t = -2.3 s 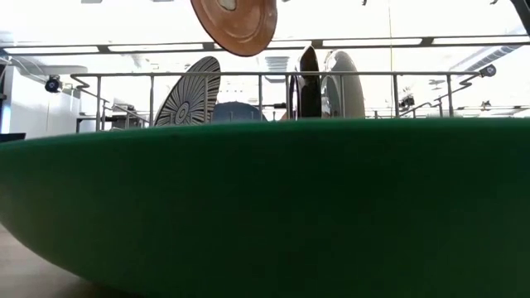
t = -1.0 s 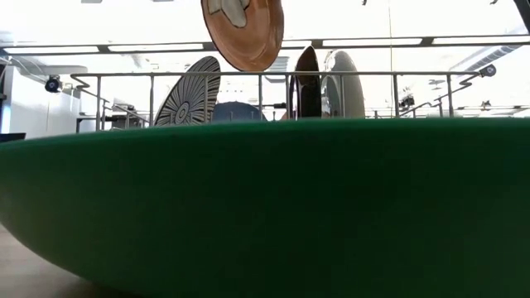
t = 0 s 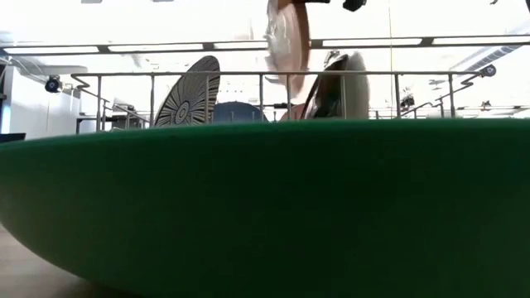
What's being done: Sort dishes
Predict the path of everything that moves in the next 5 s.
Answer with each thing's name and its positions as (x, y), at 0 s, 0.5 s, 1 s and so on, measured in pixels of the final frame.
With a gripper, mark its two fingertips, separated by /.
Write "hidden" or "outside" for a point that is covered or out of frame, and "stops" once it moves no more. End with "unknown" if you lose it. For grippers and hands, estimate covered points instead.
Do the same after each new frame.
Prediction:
orange plate with dark rim: (288, 44) (279, 36) (279, 41) (278, 46) (278, 53) (278, 63) (276, 66) (277, 72) (278, 77) (278, 78) (278, 90)
white plate: (349, 111) (360, 114) stops
robot's right gripper: outside outside outside outside (288, 1)/(288, 1) (287, 10)/(287, 10) (285, 14)/(285, 14) (285, 20)/(285, 20) (285, 29)/(285, 29) (285, 27)/(285, 27) (284, 42)/(284, 42)

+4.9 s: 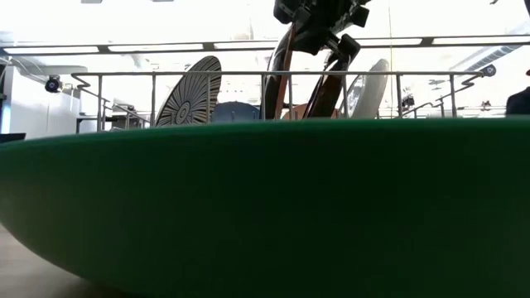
orange plate with dark rim: (278, 88) (275, 97) (273, 106) (275, 112) stops
robot's right gripper: (284, 41)/(284, 41) (284, 43)/(283, 42) (282, 42)/(279, 40) (284, 42)/(279, 37) (331, 4)/(330, 3) (337, 40)/(337, 40) (346, 49)/(346, 49) (343, 67)/(343, 67) (332, 67)/(332, 67) (327, 63)/(327, 63) (334, 69)/(334, 69)

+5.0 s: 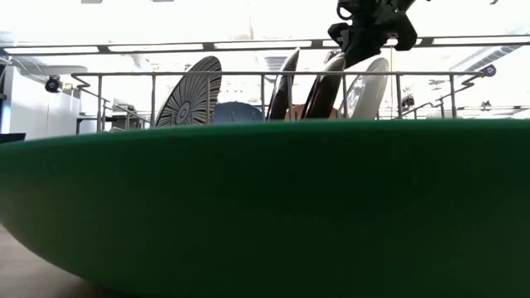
robot's left gripper: outside outside outside outside outside outside (70, 33)/(42, 21) (69, 45)/(41, 39) (65, 56)/(36, 52) (59, 94)/(27, 107) (59, 95)/(27, 108)
robot's right gripper: (334, 69)/(334, 69) (343, 78)/(343, 78) (357, 40)/(357, 40) (373, 19)/(373, 19) (421, 28)/(421, 28) (472, 57)/(472, 57) (506, 111)/(506, 111) outside outside outside outside

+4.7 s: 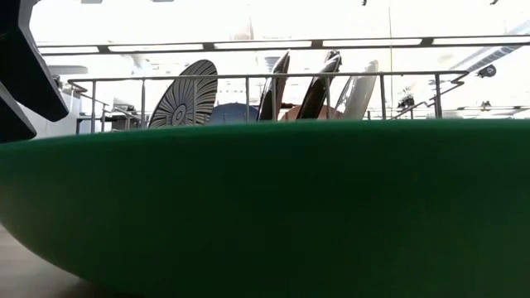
green plate: (286, 207) (286, 207) (286, 207) (284, 205) (285, 181) (290, 143) (298, 133) (319, 114) (340, 95) hidden hidden
robot's left gripper: (59, 95)/(27, 108) (59, 95)/(28, 108) (67, 92)/(39, 103) (72, 89)/(46, 99) (82, 83)/(60, 91) (81, 82)/(58, 88) (66, 42)/(30, 30) (31, 19)/outside outside outside outside
robot's right gripper: outside outside (500, 158)/(521, 203) (453, 158)/(471, 196) (457, 193)/(470, 216) (458, 205)/(459, 208) (448, 165)/(448, 165) (441, 84)/(441, 84) (442, 53)/(442, 53) outside outside

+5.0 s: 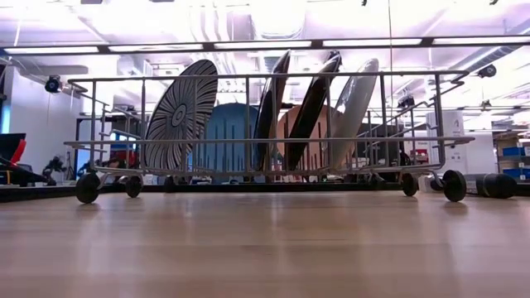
green plate: hidden (427, 2) hidden hidden hidden hidden (208, 2) (190, 10) (173, 29) (164, 51) (164, 61)
robot's right gripper: outside outside outside outside outside outside outside outside outside outside (187, 3)/(187, 3)

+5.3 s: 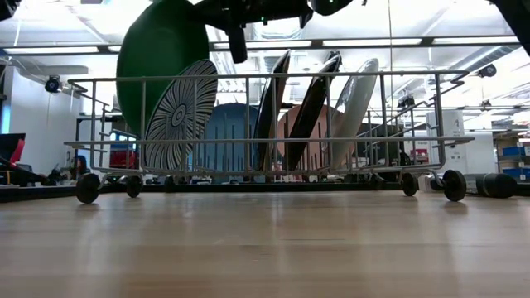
green plate: (163, 68) (165, 77) (164, 86) (165, 94) (170, 103) (174, 105) (174, 103) (182, 101) (181, 83) (187, 79) (192, 84)
robot's right gripper: (187, 10)/(187, 10) (188, 21)/(188, 21) (190, 31)/(189, 25) (190, 35)/(188, 21) (197, 49)/(193, 31) (204, 57)/(198, 36) (201, 49)/(197, 32) (199, 45)/(199, 44) (196, 23)/(196, 23) (213, 17)/(213, 17) (222, 19)/(222, 19)

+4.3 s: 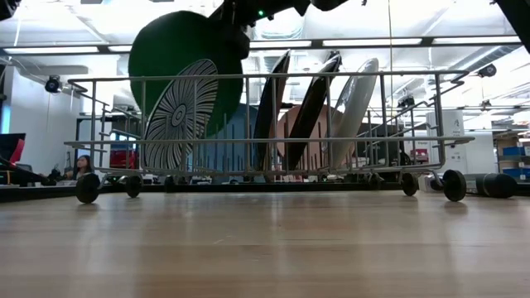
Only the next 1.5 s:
green plate: (185, 77) (190, 82) (194, 87) (199, 92)
robot's right gripper: (204, 23)/(204, 23) (218, 13)/(218, 13) (228, 30)/(228, 30) (237, 48)/(237, 48)

